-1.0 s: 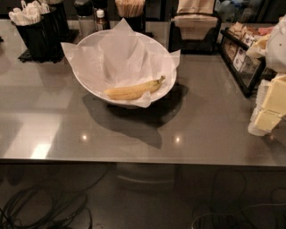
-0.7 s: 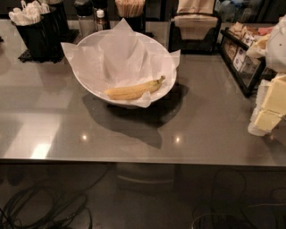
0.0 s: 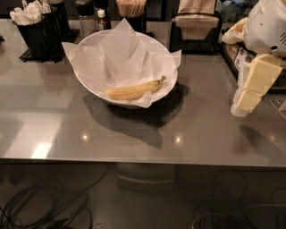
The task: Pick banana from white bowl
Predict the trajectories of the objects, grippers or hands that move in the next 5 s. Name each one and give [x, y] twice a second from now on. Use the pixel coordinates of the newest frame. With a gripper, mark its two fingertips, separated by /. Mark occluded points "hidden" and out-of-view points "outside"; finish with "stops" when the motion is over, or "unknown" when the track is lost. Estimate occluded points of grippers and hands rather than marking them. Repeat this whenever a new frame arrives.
robot gripper: [238, 113]/[225, 39] [208, 89]/[187, 23] [187, 78]/[166, 14] [173, 79]/[154, 20] [156, 80]/[138, 31] [145, 80]/[129, 41] [138, 74]/[128, 50] [135, 78]/[125, 51] [136, 90]/[124, 64] [140, 97]/[131, 72] [142, 95]/[134, 69]

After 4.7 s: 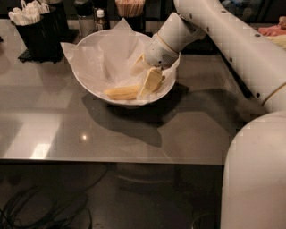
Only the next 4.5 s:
yellow banana: [135, 90] [135, 90] [135, 90] [135, 90] [135, 90] [135, 90] [135, 89] [139, 82] [146, 75] [153, 69]
robot gripper: [141, 98]/[133, 73] [142, 93]/[135, 67] [141, 92]/[133, 68] [137, 96]/[131, 72] [135, 101]/[128, 80] [135, 100]/[131, 82] [135, 98]/[133, 85] [138, 91]/[137, 77] [145, 84]/[142, 70] [150, 80]/[147, 65]

